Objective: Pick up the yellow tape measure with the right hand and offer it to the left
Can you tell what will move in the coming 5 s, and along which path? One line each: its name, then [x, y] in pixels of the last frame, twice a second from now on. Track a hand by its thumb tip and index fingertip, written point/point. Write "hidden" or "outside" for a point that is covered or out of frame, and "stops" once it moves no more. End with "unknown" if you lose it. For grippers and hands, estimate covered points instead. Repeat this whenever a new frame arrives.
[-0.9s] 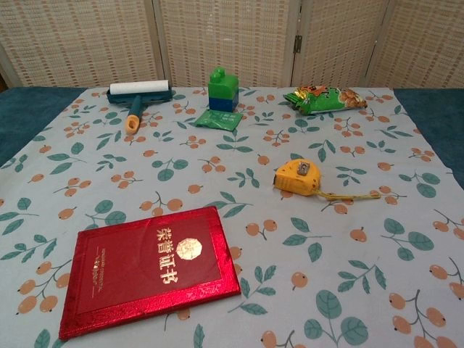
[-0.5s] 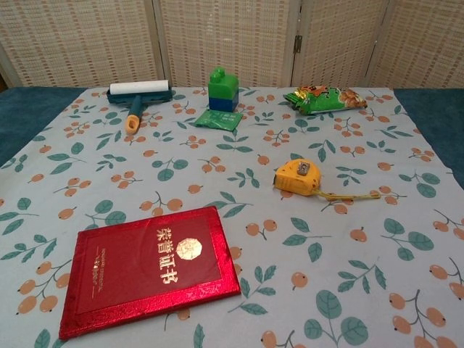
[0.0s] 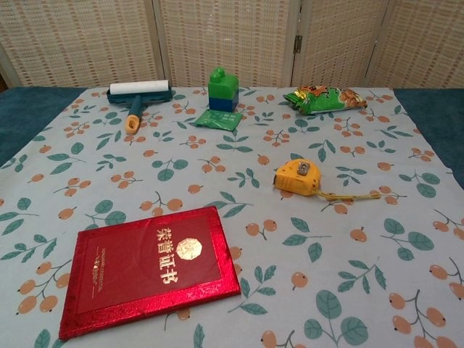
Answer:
yellow tape measure: [297, 178] [297, 178] [297, 178] [299, 176] [302, 174] [301, 173] [299, 170] [276, 152] [224, 133] [182, 124] [171, 122]
left robot hand: outside outside outside outside outside outside outside [33, 124]/[51, 24] [95, 105]/[110, 9] [151, 99]/[175, 0] [171, 112]/[196, 17]
right robot hand: outside [378, 172]/[344, 97] [328, 181]/[301, 116] [303, 186]/[280, 128] [307, 186]/[283, 134] [304, 187]/[284, 150] [299, 187]/[285, 157] [274, 169]/[265, 137] [219, 149]/[216, 115] [175, 138]/[178, 103] [161, 136]/[165, 100]

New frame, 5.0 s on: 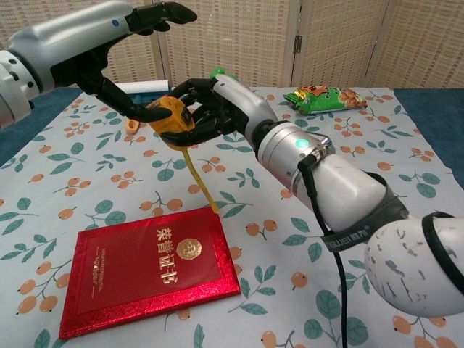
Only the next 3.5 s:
yellow tape measure: [171, 122] [166, 123] [168, 123] [169, 122] [170, 122] [171, 122] [172, 122] [186, 123]
left robot hand: [171, 112]/[196, 17] [173, 115]/[195, 24] [166, 114]/[185, 25] [160, 110]/[178, 25] [154, 100]/[173, 25] [149, 94]/[169, 54] [149, 92]/[158, 82] [142, 83]/[145, 80]
right robot hand: [161, 136]/[165, 100] [155, 137]/[160, 102] [157, 136]/[162, 101] [159, 136]/[164, 101] [160, 136]/[165, 101] [161, 136]/[167, 102] [162, 136]/[168, 102] [177, 138]/[181, 104]

